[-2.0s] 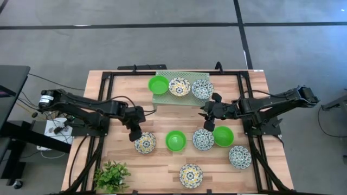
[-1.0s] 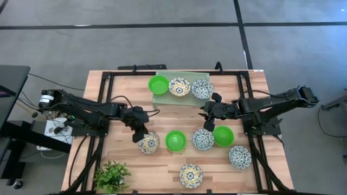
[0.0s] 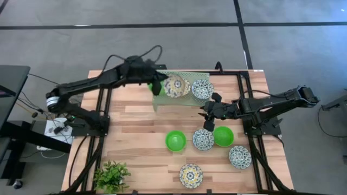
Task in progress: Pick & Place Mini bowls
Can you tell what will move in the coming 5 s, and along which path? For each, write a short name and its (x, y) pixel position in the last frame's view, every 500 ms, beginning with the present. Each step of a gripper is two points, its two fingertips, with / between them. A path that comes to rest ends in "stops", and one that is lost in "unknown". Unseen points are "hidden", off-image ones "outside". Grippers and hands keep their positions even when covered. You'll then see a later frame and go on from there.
robot's left gripper: (168, 77)/(168, 77) (171, 75)/(171, 75) (172, 78)/(172, 78) (173, 77)/(173, 77) (173, 77)/(174, 78) (173, 74)/(175, 77) (159, 82)/(159, 82) (149, 84)/(149, 84) (142, 82)/(142, 82) (146, 83)/(146, 83) (151, 85)/(151, 85)
robot's right gripper: (198, 114)/(200, 109) (198, 111)/(200, 107) (198, 111)/(200, 107) (198, 111)/(200, 107) (198, 111)/(200, 107) (198, 111)/(200, 107) (190, 92)/(192, 89) (183, 75)/(183, 75) (181, 75)/(181, 75) (184, 71)/(184, 71) (192, 74)/(192, 74)

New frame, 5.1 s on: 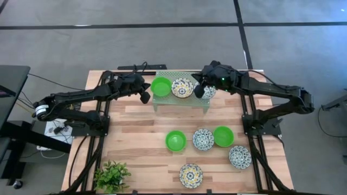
blue patterned bowl: (203, 140) (203, 140) (203, 140) (203, 140) (203, 140) (203, 140) (203, 140) (203, 140) (198, 138) (202, 114) (207, 90)
robot's left gripper: (151, 85)/(151, 85) (146, 79)/(146, 79) (147, 93)/(147, 96) (151, 113)/(150, 116) (151, 111)/(151, 114) stops
robot's right gripper: (192, 75)/(192, 75) (188, 95)/(188, 95) (199, 105)/(199, 105) (194, 112)/(194, 112) (189, 111)/(189, 111) (192, 127)/(192, 123) (199, 130)/(200, 127) (204, 134)/(206, 131) (203, 133)/(203, 133) (199, 108)/(199, 108) (218, 83)/(218, 83)

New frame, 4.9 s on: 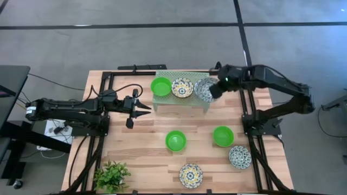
robot's right gripper: (217, 85)/(217, 85) (215, 83)/(215, 82) (212, 82)/(213, 81) (212, 83)/(213, 82) (212, 83)/(213, 82) (209, 84)/(211, 83) (210, 84)/(211, 83) (210, 85)/(211, 84) (209, 86)/(211, 84) (209, 86)/(211, 84) (211, 81)/(212, 79)

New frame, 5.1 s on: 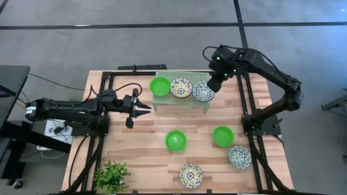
green bowl: (176, 141) (176, 141) (175, 141) (175, 141) (172, 135) (165, 115) (158, 93) (156, 84) stops
robot's left gripper: (151, 109)/(151, 112) (153, 127)/(151, 130) (167, 142)/(164, 147) (171, 146)/(168, 151) (169, 145)/(169, 146) (169, 141)/(169, 142) (157, 98)/(157, 98) (162, 90)/(162, 91) stops
robot's right gripper: (211, 81)/(212, 79) (206, 120)/(206, 119) (201, 140)/(201, 139) (202, 143)/(201, 141) (202, 146)/(202, 145) (202, 146)/(202, 145) (202, 146)/(202, 145) (201, 143)/(201, 142) stops

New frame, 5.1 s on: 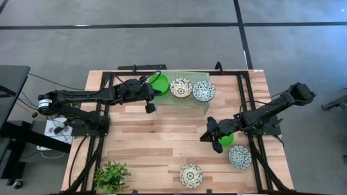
robot's left gripper: (162, 92)/(162, 92) (161, 93)/(161, 94) (156, 87)/(157, 90) (142, 88)/(142, 88) (150, 90)/(150, 90) (153, 92)/(153, 92) (156, 115)/(156, 115) (157, 121)/(156, 125) stops
robot's right gripper: (200, 141)/(200, 139) (200, 141)/(200, 139) (200, 141)/(200, 139) (200, 142)/(200, 140) (201, 141)/(200, 140) (197, 132)/(197, 130) (195, 137)/(194, 132) (188, 160)/(187, 155) (191, 170)/(191, 166) (189, 169)/(189, 164) (190, 164)/(190, 159)

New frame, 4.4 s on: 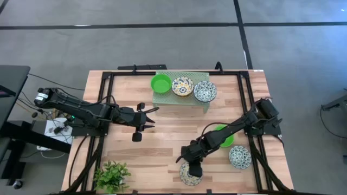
yellow patterned bowl: (191, 173) (191, 173) (191, 173) (187, 174) (178, 124) (180, 109) (183, 94) (184, 86) (183, 87) stops
robot's right gripper: (190, 169)/(190, 164) (190, 163)/(190, 159) (189, 165)/(189, 161) (187, 163)/(187, 163) (182, 114)/(182, 114) (189, 68)/(189, 68) (190, 75)/(190, 75) (188, 78)/(188, 78) (186, 77)/(187, 77) (186, 83)/(187, 81) (186, 82)/(187, 79)

